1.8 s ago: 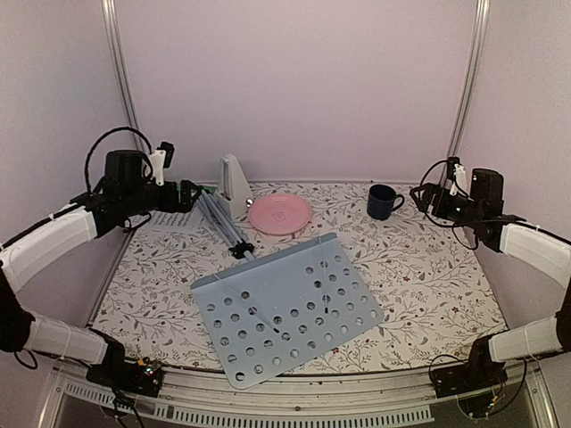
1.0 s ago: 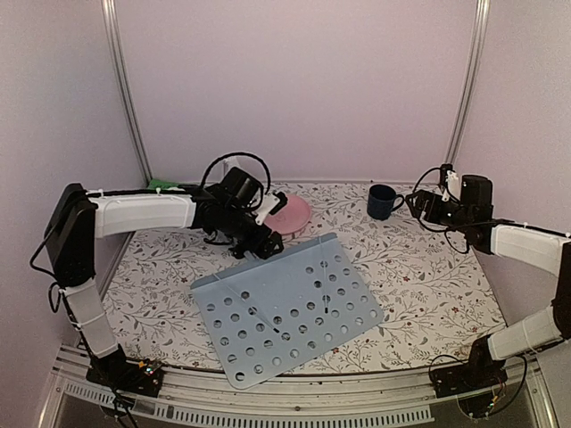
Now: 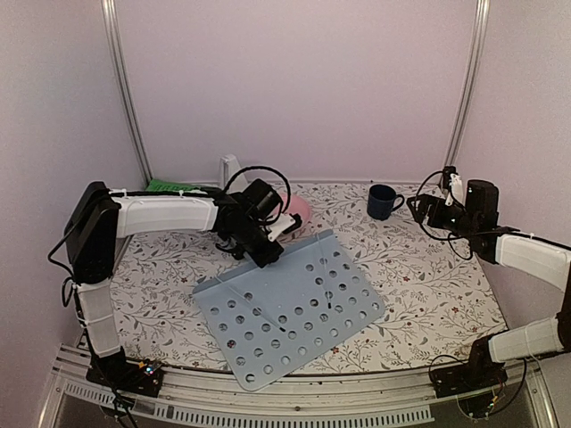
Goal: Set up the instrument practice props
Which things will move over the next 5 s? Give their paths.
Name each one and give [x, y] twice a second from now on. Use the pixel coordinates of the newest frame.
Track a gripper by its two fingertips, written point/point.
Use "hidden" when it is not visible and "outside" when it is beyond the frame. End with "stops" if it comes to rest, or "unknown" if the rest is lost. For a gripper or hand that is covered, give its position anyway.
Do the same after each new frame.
light blue music stand: [284, 297] [287, 296] [302, 273] [311, 212] [314, 183] [306, 164] [294, 150] [294, 148] [294, 148] [292, 147] [284, 139]
white sheet music: [174, 214] [175, 215] [177, 219] [197, 213] [206, 216] stops
robot's left gripper: [276, 260]/[276, 260] [276, 259]/[276, 259] [280, 228]/[280, 228] [273, 153]/[273, 153] [271, 128]/[271, 128] [267, 136]/[267, 136] [273, 120]/[273, 120] [275, 125]/[275, 125] [273, 120]/[273, 119] [277, 127]/[277, 127] [261, 119]/[263, 104]
robot's right gripper: [408, 201]/[432, 206] [412, 191]/[436, 196] [419, 192]/[444, 198] [420, 191]/[444, 195] [407, 195]/[427, 194] [388, 201]/[403, 195] [345, 199]/[352, 172] [310, 204]/[317, 172] [283, 194]/[294, 171] [283, 177]/[291, 166] [284, 177]/[291, 168]

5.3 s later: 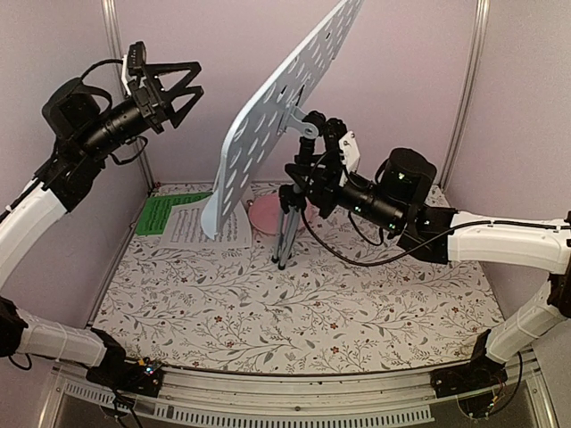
light blue music stand: [282, 129] [287, 121] [296, 137] [308, 122] [314, 118] [321, 116] [324, 116] [322, 118] [318, 118] stops
robot's left gripper: [202, 90]/[199, 67] [191, 157]/[206, 149] [224, 222]/[239, 231] [271, 233]/[285, 247] [306, 224]/[322, 240] [311, 221]/[330, 234] [316, 216]/[331, 228] [310, 227]/[314, 233] [302, 221]/[306, 227] [289, 230]/[293, 235] [282, 228]/[285, 233]
robot's right gripper: [289, 165]/[297, 158] [308, 143]/[317, 140] [324, 155]/[333, 151] [328, 137]/[336, 134] [332, 124]/[339, 122] [333, 124]/[340, 122] [336, 124]/[343, 122] [331, 136]/[338, 133] [331, 121]/[339, 119] [329, 117]/[337, 115] [326, 117]/[333, 115]

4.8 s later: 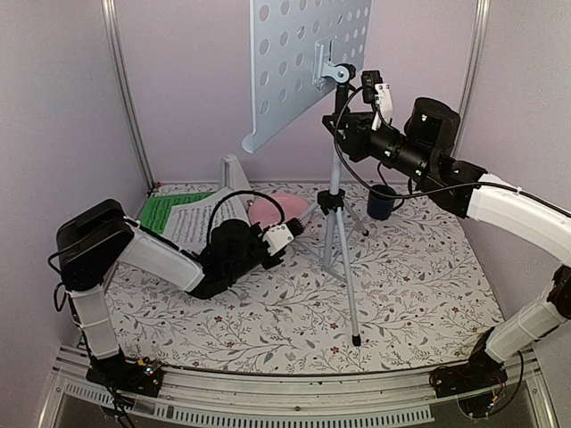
light blue music stand: [316, 120] [317, 124] [319, 127] [321, 131] [323, 133] [324, 139] [325, 140] [325, 140] [325, 140] [328, 143] [331, 145]
robot's left gripper: [285, 229]/[288, 234] [283, 228]/[286, 233] [286, 225]/[289, 230] [288, 225]/[291, 230] [285, 227]/[294, 244] [279, 239]/[293, 269] [275, 235]/[289, 261] [270, 233]/[280, 251] [274, 242]/[281, 256] [280, 241]/[284, 249] [281, 242]/[284, 246]
robot's right gripper: [327, 115]/[335, 114] [322, 118]/[329, 116] [321, 116]/[328, 114] [314, 116]/[332, 112] [313, 120]/[336, 114] [335, 147]/[357, 139] [349, 211]/[370, 206] [349, 246]/[366, 243] [348, 249]/[363, 248] [351, 241]/[366, 239] [353, 229]/[367, 227]

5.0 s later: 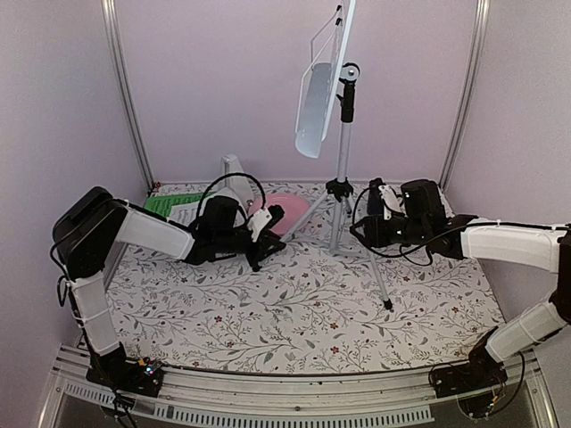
light blue music stand: [331, 145] [331, 141] [331, 129] [336, 118] [340, 115] [341, 115] [341, 115] [350, 113] [368, 110] [377, 109] [371, 105]
robot's left gripper: [281, 242]/[284, 247] [283, 248]/[287, 254] [282, 252]/[284, 255] [283, 254]/[285, 257] [285, 256]/[289, 260] [283, 250]/[291, 261] [283, 251]/[287, 258] [287, 267]/[290, 270] [304, 277]/[307, 281] [319, 278]/[323, 283] [325, 275]/[329, 279]
robot's right gripper: [352, 229]/[367, 226] [353, 228]/[370, 225] [351, 229]/[365, 225] [344, 220]/[358, 215] [342, 216]/[360, 208] [344, 224]/[366, 215] [357, 243]/[376, 237] [358, 228]/[372, 223] [357, 223]/[369, 217] [352, 208]/[364, 201] [346, 200]/[356, 193]

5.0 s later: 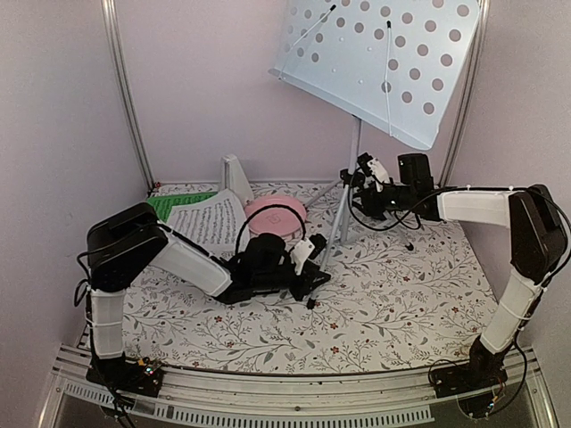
white sheet music: [205, 222] [201, 225] [200, 225] [200, 226] [200, 226] [200, 226] [200, 226] [200, 227] [194, 227] stops
pink plate: [275, 216] [266, 221] stops
robot's left gripper: [326, 274]/[330, 279] [335, 285]/[341, 297] [332, 279]/[342, 298] [283, 219]/[298, 234] [218, 209]/[242, 213] [219, 199]/[247, 198] [223, 208]/[248, 207] [227, 212]/[239, 211] [227, 209]/[227, 209] [219, 171]/[219, 171] [214, 175]/[237, 164]
robot's right gripper: [346, 200]/[356, 193] [348, 210]/[365, 197] [356, 217]/[377, 203] [365, 219]/[383, 207] [370, 224]/[386, 215] [367, 228]/[384, 219] [365, 227]/[382, 218] [363, 227]/[380, 219] [364, 225]/[381, 216] [356, 229]/[373, 214] [340, 228]/[358, 211]

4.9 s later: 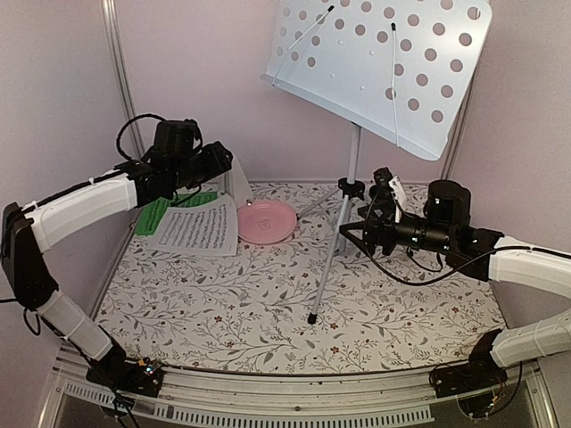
white sheet music: [194, 227] [194, 227] [194, 228] [195, 223] [210, 192] [230, 175] [248, 170] [272, 165] [293, 181] [308, 184] [316, 180]
robot's left gripper: [211, 168]/[231, 157] [224, 205]/[252, 197] [222, 213]/[243, 209] [226, 218]/[227, 218] [209, 160]/[209, 160] [223, 138]/[223, 138] [234, 131]/[234, 131] [234, 140]/[246, 123] [217, 161]/[241, 154] [271, 206]/[284, 219] [305, 193]/[311, 213]
robot's right gripper: [341, 229]/[358, 212] [340, 227]/[358, 210] [338, 229]/[356, 212] [337, 229]/[356, 212] [323, 235]/[341, 213] [270, 244]/[299, 216] [271, 194]/[287, 185] [304, 171]/[304, 171] [343, 161]/[343, 161] [360, 172]/[360, 172] [373, 161]/[373, 161]

